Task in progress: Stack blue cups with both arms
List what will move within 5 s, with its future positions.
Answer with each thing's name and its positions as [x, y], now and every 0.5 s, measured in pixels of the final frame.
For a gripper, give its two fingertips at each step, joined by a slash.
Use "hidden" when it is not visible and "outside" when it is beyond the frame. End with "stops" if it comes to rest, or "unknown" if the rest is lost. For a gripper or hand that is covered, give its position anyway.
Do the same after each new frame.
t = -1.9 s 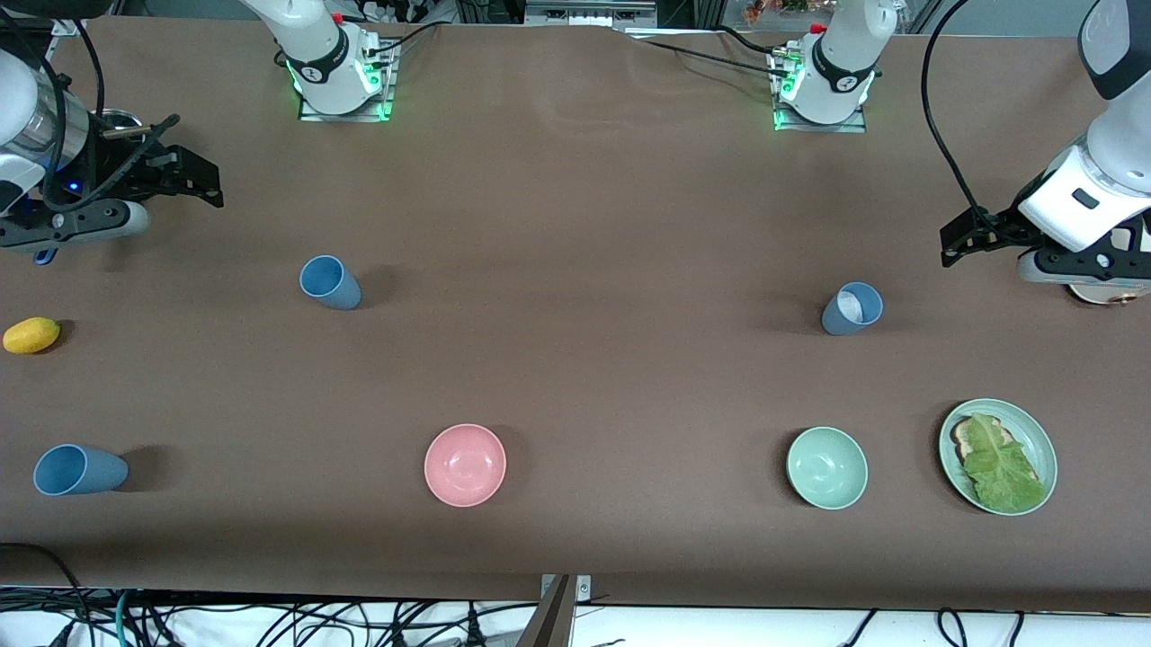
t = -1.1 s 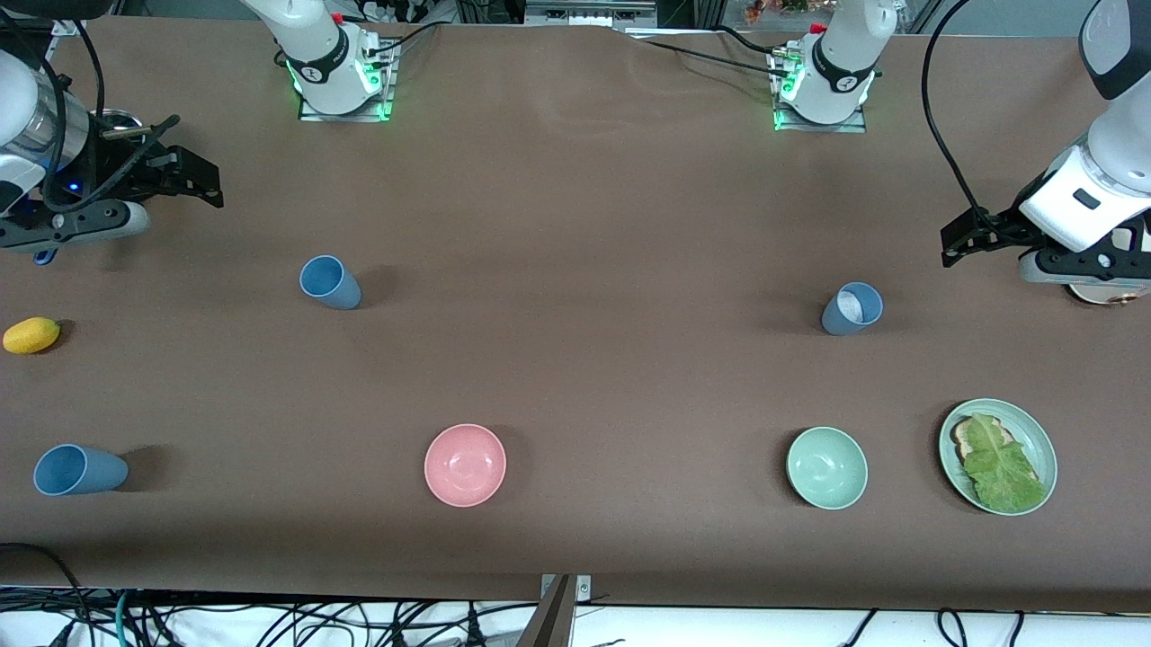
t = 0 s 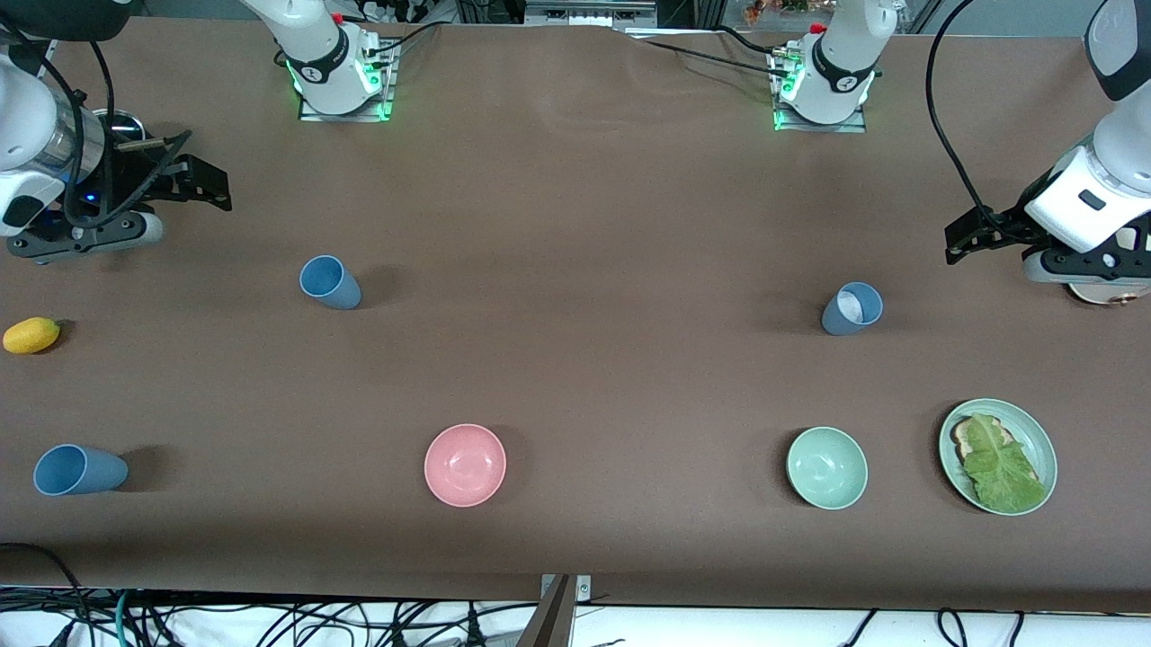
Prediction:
robot's left gripper: [950, 257]/[1021, 260] [950, 257]/[1020, 260] [949, 257]/[1020, 260] [947, 255]/[1018, 259] [947, 252]/[1017, 256] [947, 252]/[1017, 256] [947, 252]/[1017, 256] [969, 255]/[1039, 256] [967, 259]/[1036, 259] [975, 267]/[1044, 265] [968, 268]/[1035, 267]
robot's right gripper: [156, 216]/[225, 204] [159, 217]/[227, 205] [163, 218]/[231, 206] [173, 225]/[239, 214] [205, 247]/[265, 238] [255, 280]/[306, 272] [264, 294]/[313, 287] [270, 293]/[317, 287] [277, 291]/[322, 285] [284, 291]/[320, 286] [289, 292]/[319, 288]

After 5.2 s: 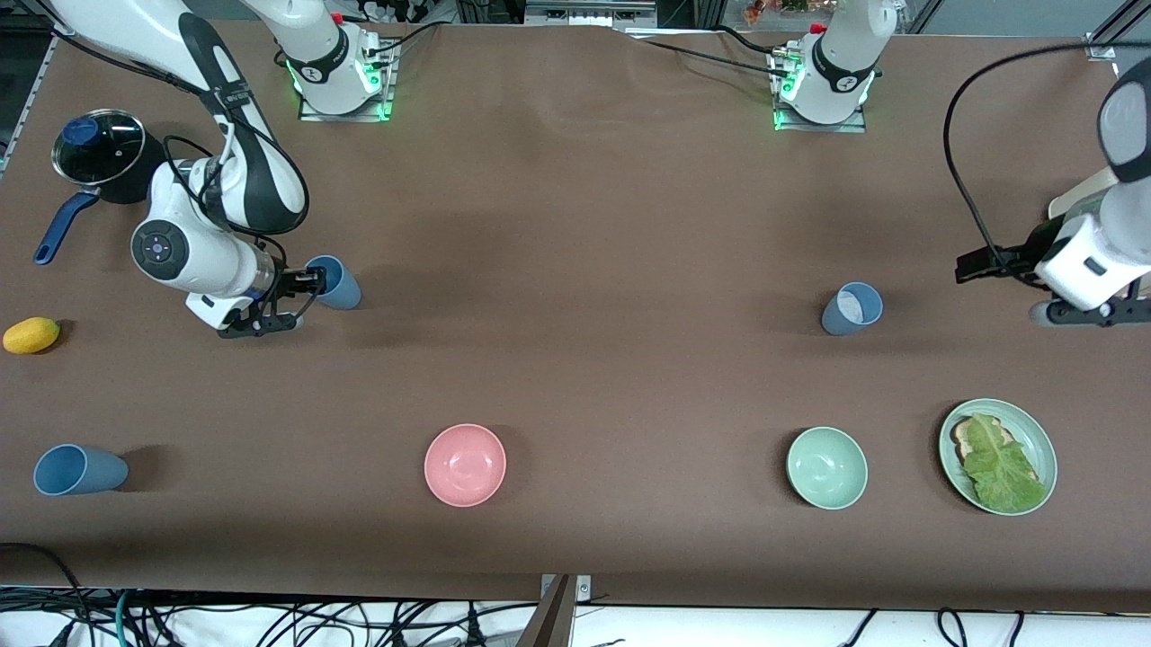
blue cup: [329, 282] [330, 283] [331, 286] [331, 286] [331, 286] [331, 288] [329, 288] [328, 290] [335, 289] [406, 284] [506, 280]
blue cup with pale interior: [852, 309] [852, 309] [852, 309] [844, 310] [814, 312] [683, 299] [628, 313] stops
robot's left gripper: [959, 276]/[1022, 275] [899, 309]/[952, 310] [867, 307]/[914, 310] [859, 310]/[869, 311] [839, 314]/[840, 314] [695, 298]/[696, 298] [646, 312]/[647, 312] [642, 314]/[643, 314] [627, 319]/[659, 321] [679, 312]/[736, 313] [832, 297]/[896, 302]
robot's right gripper: [291, 292]/[319, 289] [302, 292]/[314, 290] [308, 291]/[311, 291] [308, 291]/[311, 291] [308, 291]/[311, 291] [308, 292]/[310, 292] [307, 293]/[310, 293] [304, 296]/[307, 295] [307, 295]/[311, 294] [353, 284]/[357, 284] [481, 274]/[484, 274]

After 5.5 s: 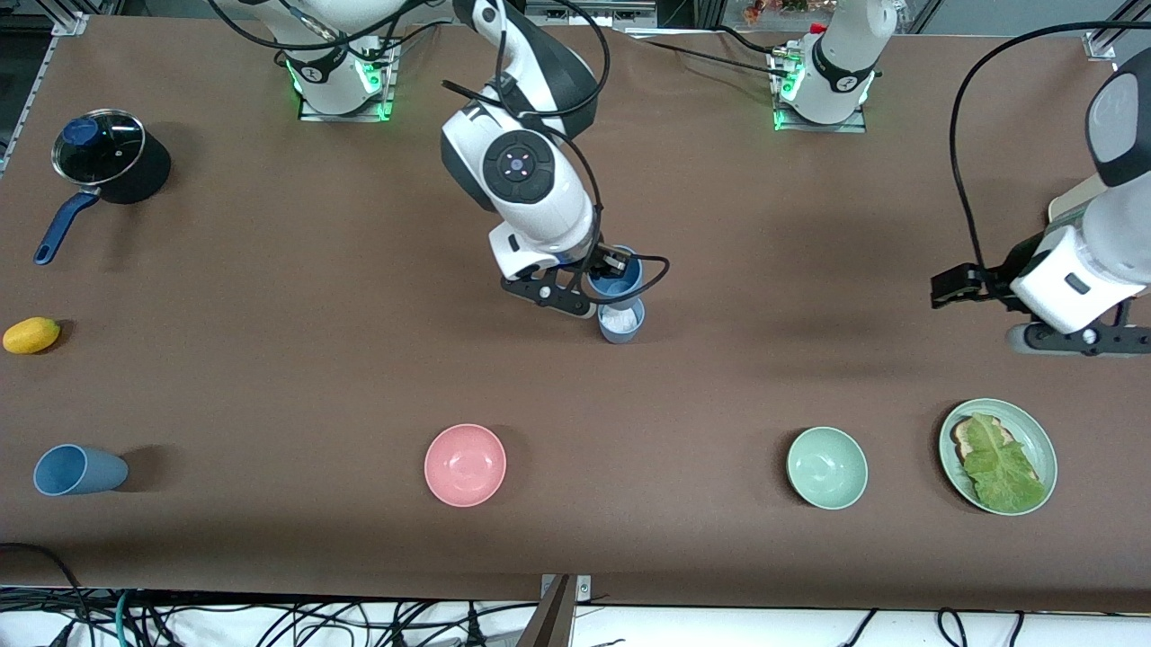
blue cup: [615, 275] [618, 280] [621, 286] [622, 290] [622, 294] [622, 299] stops
robot's left gripper: [937, 300]/[1005, 303] [959, 277]/[1030, 277] stops
robot's right gripper: [592, 273]/[596, 274] [596, 271]/[599, 272] [598, 279]/[601, 280] [601, 286]/[604, 287] [602, 292]/[605, 293] [597, 297]/[600, 298] [592, 299]/[598, 300] [574, 300]/[615, 302] [496, 308]/[554, 314] [345, 320]/[411, 318] [192, 272]/[262, 268]

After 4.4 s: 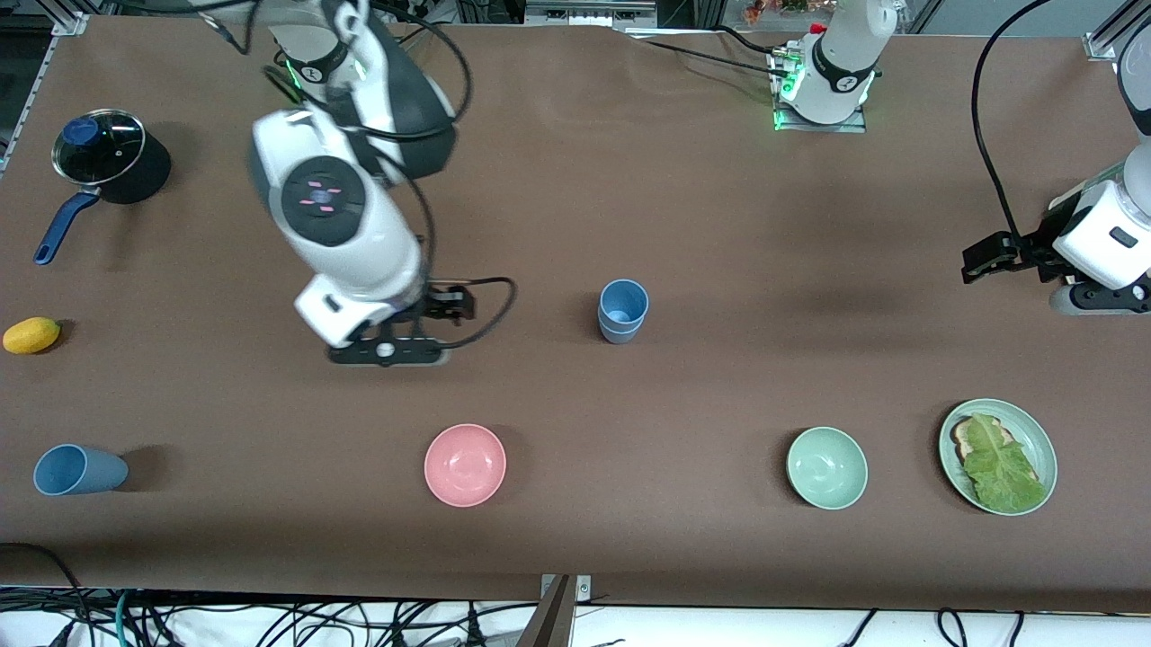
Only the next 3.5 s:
robot's left gripper: [967, 275]/[1037, 274] [966, 275]/[1037, 274] [957, 274]/[1027, 275] [920, 255]/[991, 261] [907, 242]/[980, 250] [917, 223]/[991, 230] [900, 194]/[975, 204] [915, 192]/[989, 199]
robot's right gripper: [386, 319]/[450, 320] [226, 289]/[296, 284] [129, 228]/[198, 224] [104, 225]/[174, 220] [102, 224]/[173, 220] [79, 224]/[154, 222] [71, 231]/[148, 229] [69, 241]/[147, 238]

